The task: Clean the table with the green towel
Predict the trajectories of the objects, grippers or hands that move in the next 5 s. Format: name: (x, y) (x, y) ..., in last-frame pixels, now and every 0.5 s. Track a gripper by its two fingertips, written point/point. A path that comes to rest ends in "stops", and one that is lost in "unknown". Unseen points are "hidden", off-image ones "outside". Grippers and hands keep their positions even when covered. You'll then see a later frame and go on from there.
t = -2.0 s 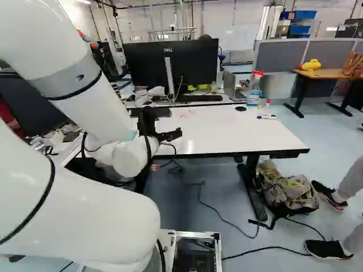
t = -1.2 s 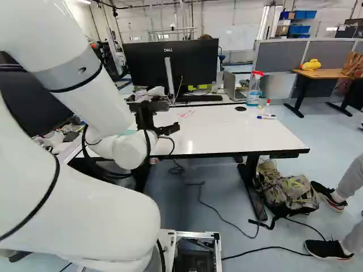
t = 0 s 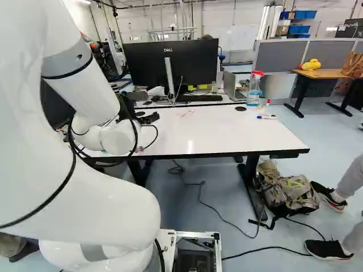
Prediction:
green towel: (118, 140) (118, 140) (118, 140) (118, 140) (118, 140) (118, 140) (118, 140) (118, 139) (121, 136) (129, 128) (138, 119)
robot's right gripper: (131, 118)/(156, 115) (123, 118)/(148, 114) (116, 119)/(141, 115) (109, 124)/(133, 118) (106, 132)/(131, 126) (109, 141)/(133, 134) (112, 140)/(131, 135) (119, 139)/(124, 137) (121, 135)/(127, 134) (130, 127)/(135, 126) (139, 119)/(144, 118)

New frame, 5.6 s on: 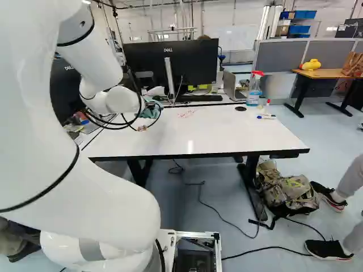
green towel: (149, 108) (158, 106) (167, 104) (175, 101) (179, 99) (180, 99) (180, 102) (180, 108) (181, 113) (181, 114) (181, 116)
robot's right gripper: (149, 108)/(154, 108) (159, 106)/(164, 105) (168, 103)/(172, 103) (174, 100)/(179, 100) (180, 97)/(184, 97) (181, 97)/(185, 97) (181, 100)/(185, 100) (181, 107)/(185, 107) (181, 111)/(185, 111) (181, 112)/(185, 112) (181, 114)/(185, 114)

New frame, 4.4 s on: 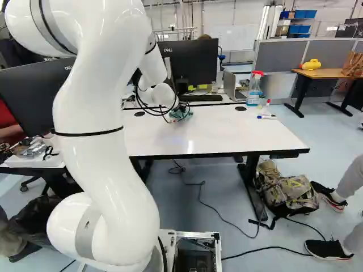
green towel: (181, 114) (181, 116) (181, 118) (181, 119) (184, 119) (189, 116) (194, 113) (195, 111) (189, 109) (183, 111) (179, 113)
robot's right gripper: (181, 112)/(185, 112) (181, 114)/(185, 114) (181, 117)/(185, 118) (181, 121)/(185, 121) (184, 120)/(189, 120) (190, 117)/(194, 117) (195, 113)/(199, 114) (196, 110)/(200, 111) (191, 109)/(194, 110) (184, 111)/(188, 111) (179, 113)/(183, 113)

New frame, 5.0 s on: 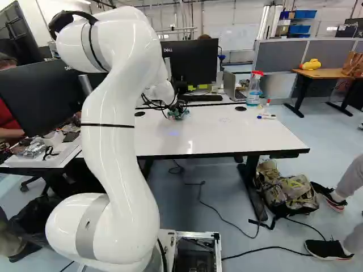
green towel: (179, 113) (179, 115) (184, 115) (189, 112) (191, 110) (185, 111) (181, 113) (179, 115) (178, 117) (177, 117) (175, 118)
robot's right gripper: (179, 113)/(183, 113) (178, 116)/(182, 116) (185, 115)/(189, 115) (190, 112)/(194, 113) (191, 110)/(195, 110) (186, 110)/(189, 111) (181, 113)/(184, 113) (179, 116)/(183, 116) (179, 115)/(183, 115) (177, 113)/(181, 113) (175, 117)/(180, 117)

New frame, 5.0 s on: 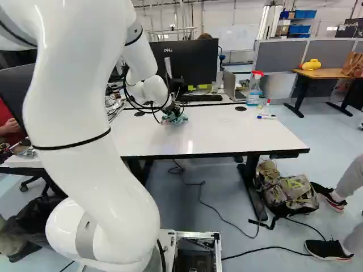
green towel: (175, 118) (174, 120) (175, 120) (180, 113) (187, 107) (196, 106) (204, 106) (212, 106) (220, 111) (222, 116) (222, 119)
robot's right gripper: (175, 117)/(180, 117) (174, 120)/(179, 120) (174, 120)/(179, 120) (180, 112)/(185, 112) (188, 106)/(192, 106) (196, 105)/(201, 105) (204, 104)/(209, 105) (213, 104)/(217, 105) (221, 108)/(226, 109) (223, 114)/(227, 115) (222, 118)/(227, 119)

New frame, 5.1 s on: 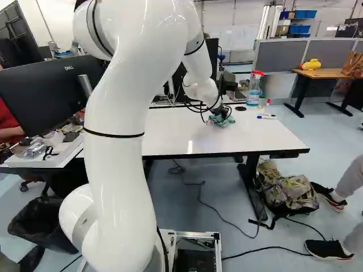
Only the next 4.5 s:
green towel: (222, 120) (222, 121) (223, 121) (227, 120) (231, 118) (227, 118) (220, 118) (220, 121) (227, 120) (233, 118)
robot's right gripper: (222, 118)/(227, 119) (222, 119)/(226, 120) (222, 121)/(226, 122) (229, 120)/(233, 121) (233, 117)/(237, 118) (227, 115)/(231, 116) (220, 116)/(224, 117) (221, 120)/(225, 121) (228, 120)/(233, 121) (233, 117)/(237, 118)

